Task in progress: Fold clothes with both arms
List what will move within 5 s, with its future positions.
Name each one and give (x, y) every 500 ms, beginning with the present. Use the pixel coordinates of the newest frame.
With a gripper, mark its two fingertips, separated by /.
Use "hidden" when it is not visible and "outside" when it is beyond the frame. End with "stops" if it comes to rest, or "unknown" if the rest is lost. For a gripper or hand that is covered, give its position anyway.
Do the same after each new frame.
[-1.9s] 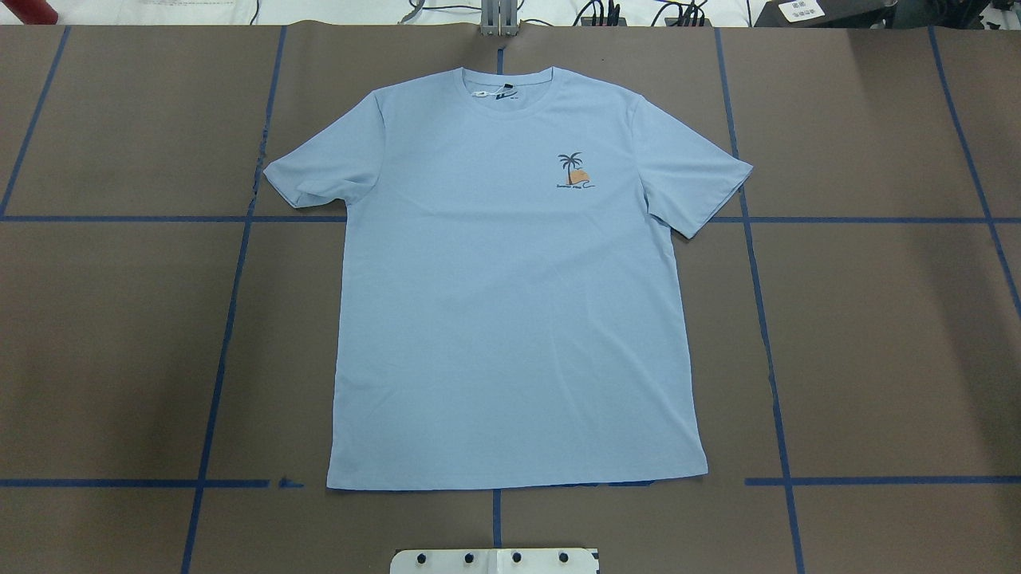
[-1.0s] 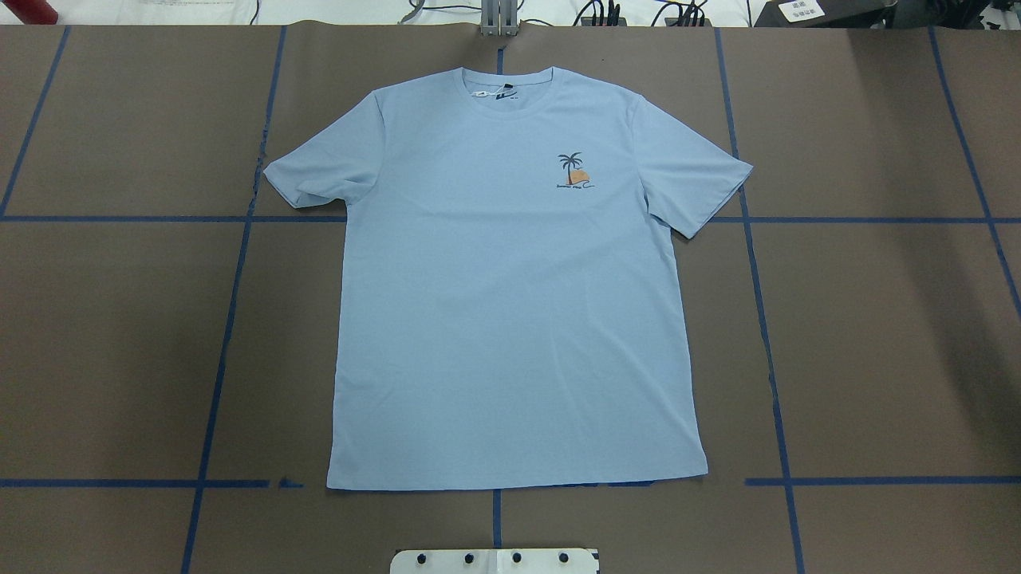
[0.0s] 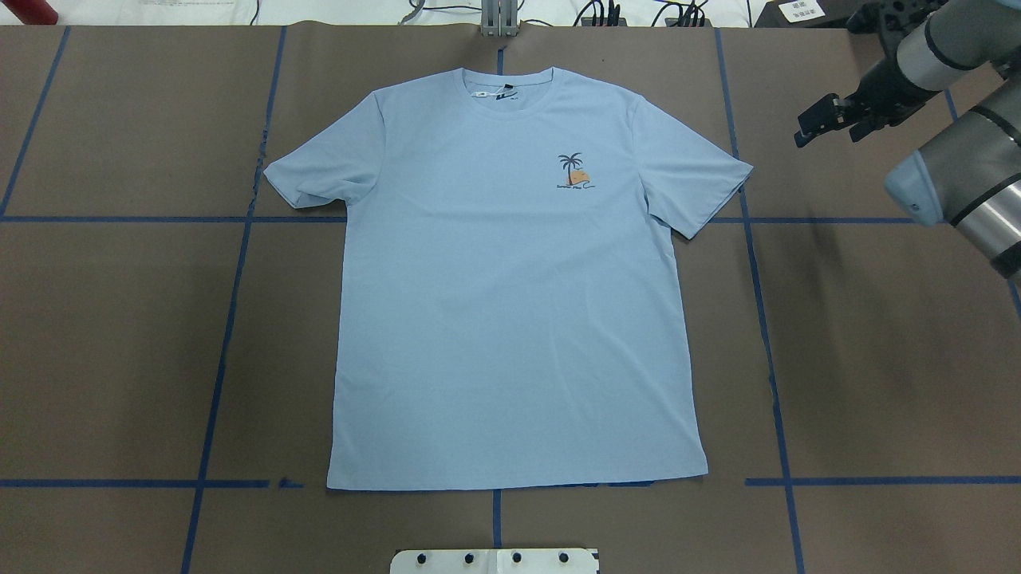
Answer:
robot's left gripper: outside outside outside outside outside outside outside outside outside outside/(54, 74) (181, 117)/(237, 114)
robot's right gripper: (798, 143)/(849, 138) (744, 155)/(793, 149) (726, 164)/(770, 157) (725, 167)/(763, 161) (731, 169)/(754, 166) (738, 165)/(738, 165) (700, 157)/(701, 157) (604, 129)/(604, 129) (554, 126)/(569, 123) (540, 122)/(591, 116) (578, 111)/(638, 113)

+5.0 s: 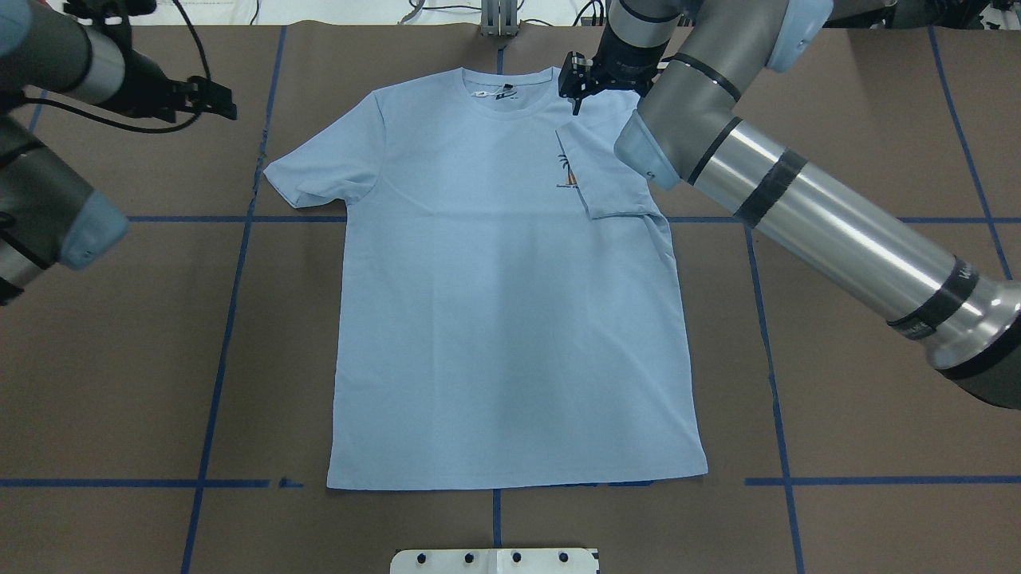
robot's left gripper: (178, 116)/(234, 114) (248, 146)/(299, 139) (257, 163)/(302, 159) (262, 164)/(297, 162) (280, 163)/(285, 162) (295, 153)/(296, 153) (391, 126)/(391, 125) (433, 130)/(433, 130) (455, 134)/(473, 130) (431, 133)/(471, 127) (403, 153)/(445, 148)
robot's right gripper: (577, 111)/(636, 113) (624, 125)/(690, 130) (630, 131)/(697, 137) (630, 133)/(696, 139) (630, 134)/(696, 140) (631, 137)/(697, 143) (632, 140)/(697, 145) (635, 144)/(700, 149) (640, 154)/(704, 157) (638, 155)/(701, 160) (632, 157)/(695, 162)

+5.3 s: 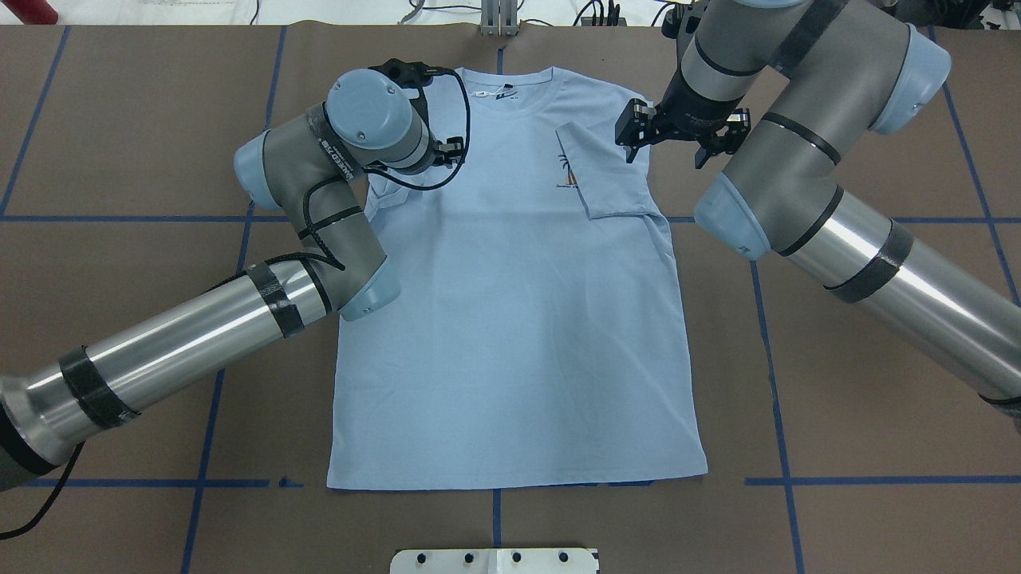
robot's left gripper: (408, 166)/(449, 163) (408, 172)/(443, 170) (408, 167)/(433, 169) (411, 165)/(434, 167) (413, 176)/(436, 180) (416, 180)/(433, 183) (426, 180)/(427, 180) (424, 180)/(425, 181) (422, 200)/(423, 201) (426, 211)/(427, 212) (398, 199)/(432, 215)
robot's right gripper: (631, 159)/(694, 164) (633, 162)/(696, 167) (636, 164)/(699, 169) (640, 167)/(703, 172) (643, 169)/(705, 174) (645, 171)/(707, 175) (646, 171)/(708, 176) (647, 172)/(710, 176) stops

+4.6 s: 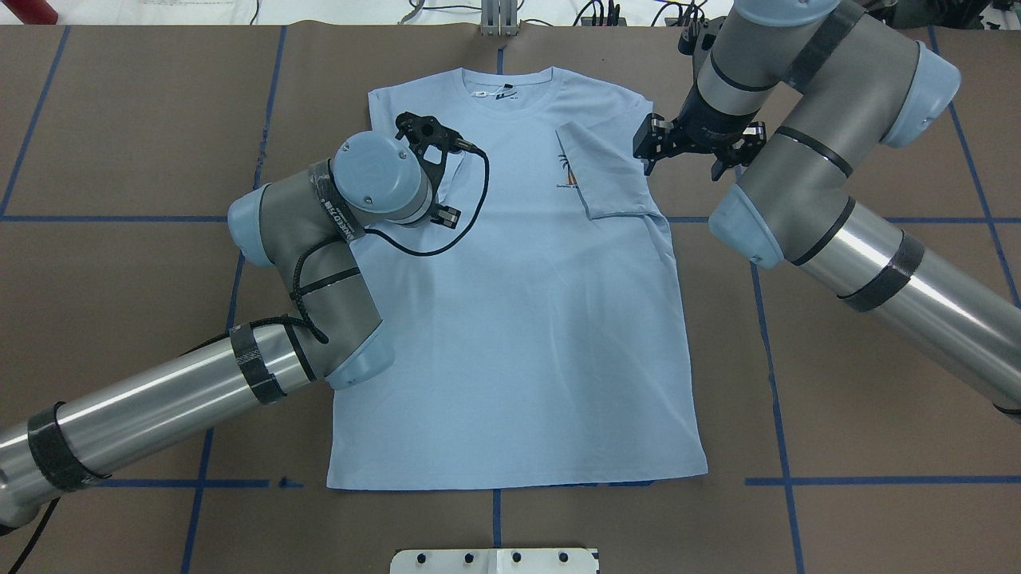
robot's left gripper: (425, 212)/(426, 212) (392, 196)/(429, 215) (309, 208)/(363, 237) (251, 236)/(309, 268) (246, 238)/(304, 269) (246, 238)/(304, 269) (245, 238)/(303, 270) (245, 239)/(303, 270) (269, 313)/(333, 316) (319, 455)/(382, 434) (313, 511)/(374, 488)
robot's right gripper: (648, 172)/(710, 176) (654, 176)/(714, 181) (650, 240)/(711, 246) (646, 392)/(709, 400) (672, 449)/(733, 455) (660, 460)/(716, 464) (674, 462)/(694, 463) (682, 460)/(684, 460) (672, 456)/(674, 457) (668, 450)/(670, 450) (663, 446)/(664, 446)

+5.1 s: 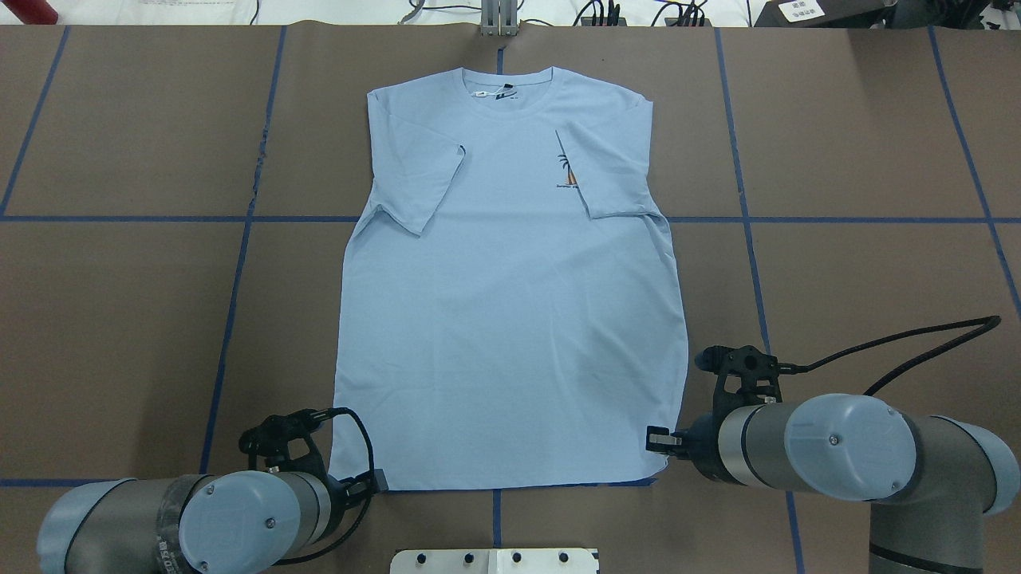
light blue T-shirt: (510, 285) (510, 285) (510, 286) (506, 289) (504, 292) (503, 294) (510, 323) (513, 370) (517, 360) (515, 304) (509, 279)
robot's left gripper: (313, 509)/(372, 486) (308, 492)/(363, 470) (313, 487)/(359, 469) (326, 483)/(353, 473) (337, 476)/(343, 473) (336, 474)/(339, 473) (339, 503)/(342, 503) outside (330, 506)/(333, 506) (324, 377)/(326, 377) (328, 258)/(330, 258)
robot's right gripper: (662, 445)/(663, 445) (662, 442)/(664, 442) (663, 440)/(665, 440) (664, 439)/(666, 439) (666, 439)/(668, 439) (670, 445)/(671, 446) (699, 494)/(701, 494) (721, 549)/(723, 550) (721, 470)/(723, 471) (710, 334)/(712, 334) (681, 242)/(682, 243)

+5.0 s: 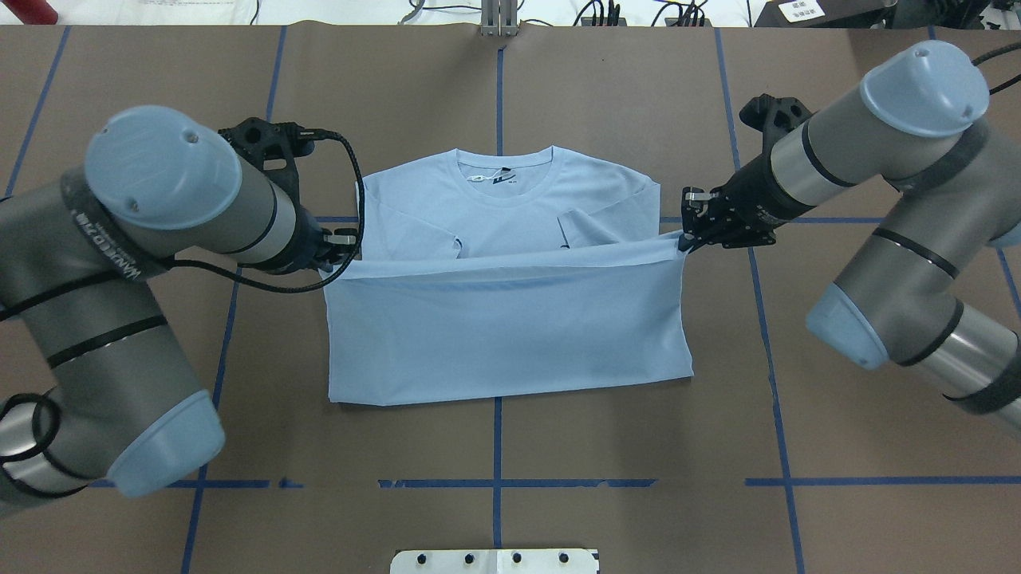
light blue T-shirt: (509, 279) (509, 268) (508, 257) (506, 253) (506, 252) (506, 254) stops
robot's left gripper: (327, 260)/(330, 260) (346, 199)/(348, 199) (348, 174)/(351, 173) (350, 168)/(352, 168) (358, 166)/(361, 165) (340, 169)/(378, 164) (331, 167)/(386, 160) (337, 163)/(392, 155) stops
robot's right gripper: (681, 244)/(683, 245) (666, 174)/(667, 175) (653, 151)/(655, 151) (650, 145)/(652, 146) (647, 149)/(649, 150) (637, 153)/(658, 161) (636, 175)/(686, 192) (656, 275)/(708, 286) (647, 323)/(699, 329) (657, 334)/(677, 336) (678, 343)/(680, 343)

